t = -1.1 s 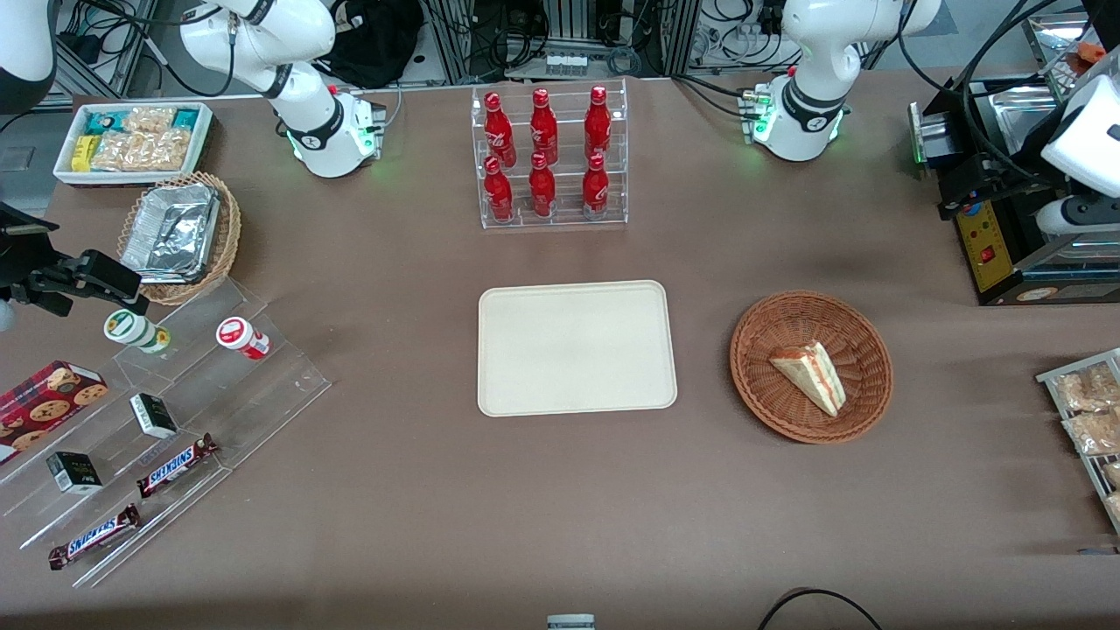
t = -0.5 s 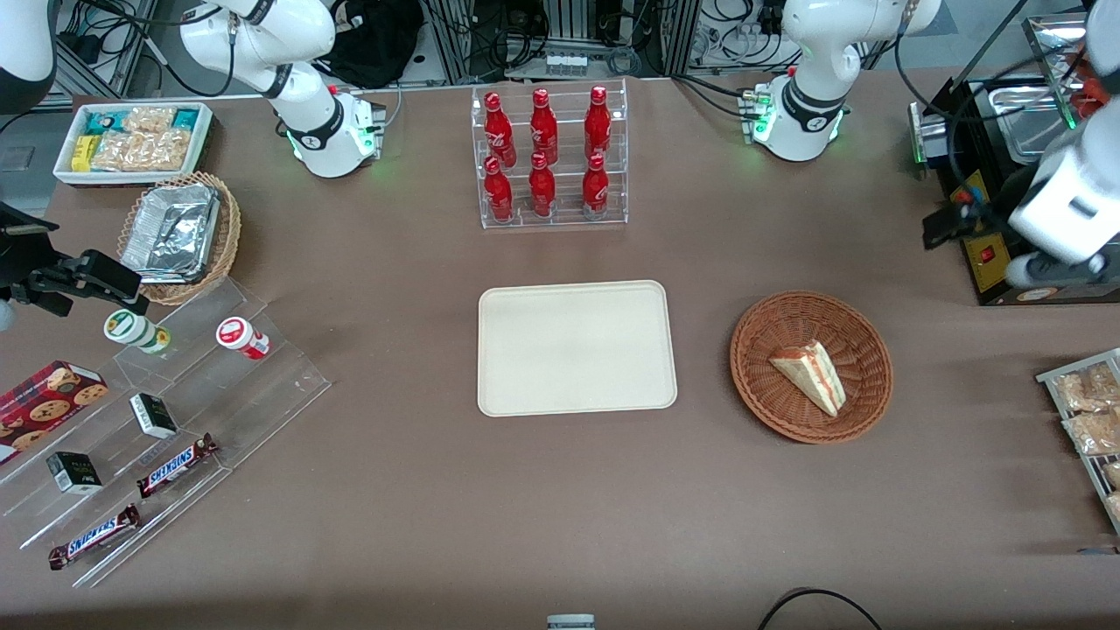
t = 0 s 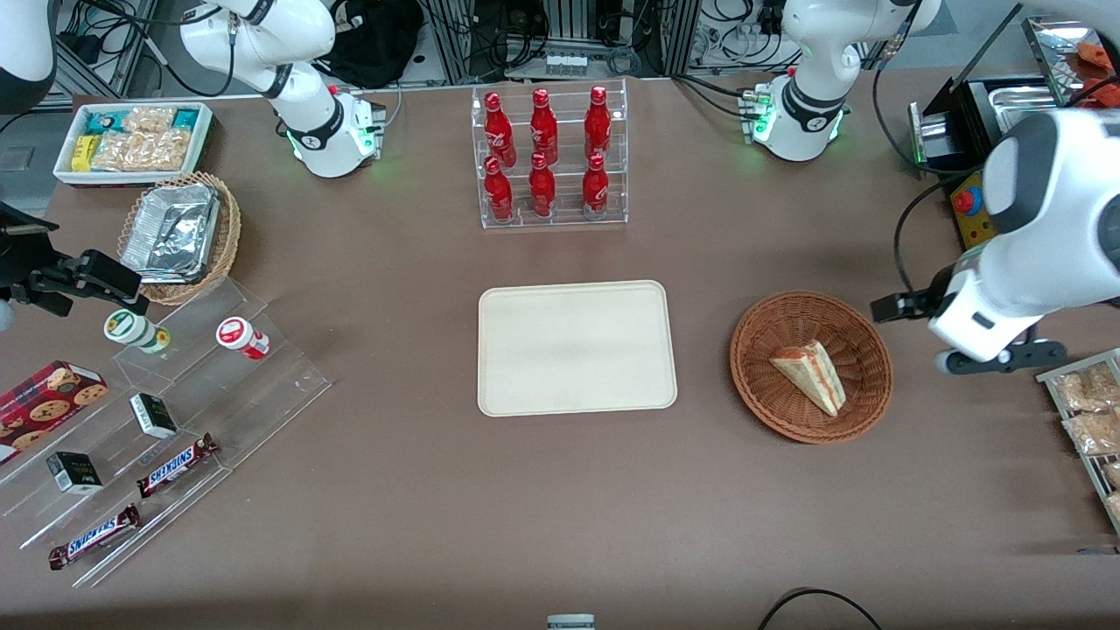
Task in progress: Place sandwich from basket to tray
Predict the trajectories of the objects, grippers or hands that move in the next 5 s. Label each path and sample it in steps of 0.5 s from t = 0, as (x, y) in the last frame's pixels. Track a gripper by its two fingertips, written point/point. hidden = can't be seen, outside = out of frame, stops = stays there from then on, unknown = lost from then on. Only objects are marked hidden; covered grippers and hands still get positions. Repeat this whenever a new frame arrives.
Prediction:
triangular sandwich: (810, 376) (810, 376) (810, 376) (810, 376) (810, 377) (812, 377) (805, 352) (683, 336) (597, 337) (584, 340) (577, 341)
gripper: (879, 319)/(942, 309) (839, 357)/(881, 325) (816, 362)/(846, 325) (801, 370)/(826, 334) (795, 378)/(815, 349) (805, 370)/(810, 362) (800, 339)/(807, 333) (667, 299)/(675, 295) (585, 311)/(592, 310) (572, 321)/(580, 320) (564, 323)/(589, 319)

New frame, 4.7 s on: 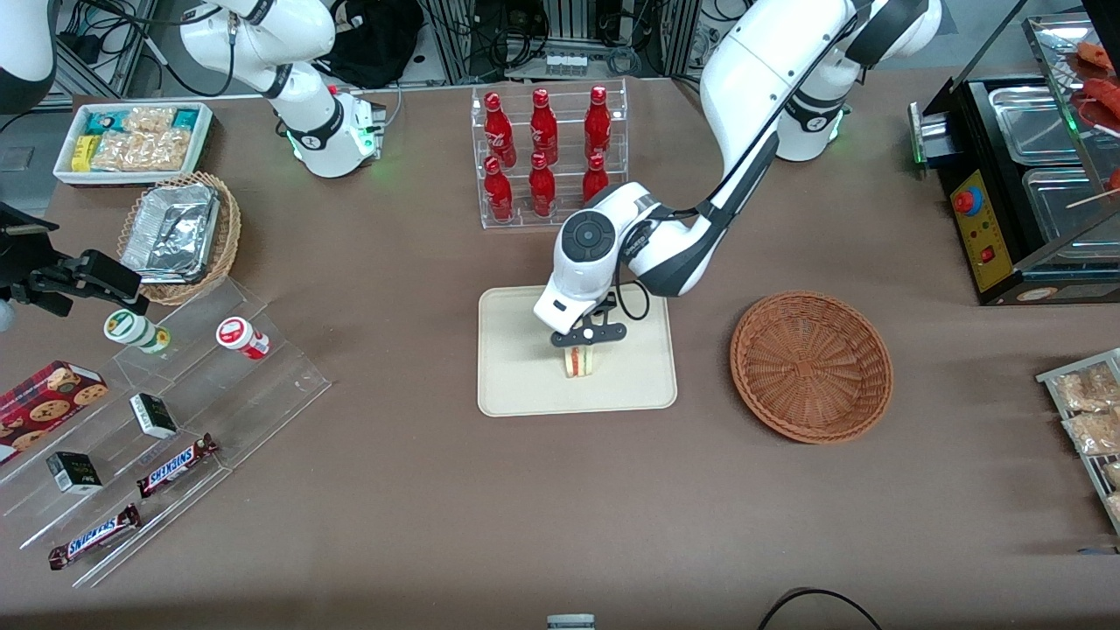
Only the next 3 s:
gripper: (572, 321)/(581, 320) (560, 320)/(600, 314) (613, 295)/(665, 276) (754, 293)/(810, 264) (866, 248)/(932, 224) (912, 226)/(982, 210) (936, 221)/(1013, 213)

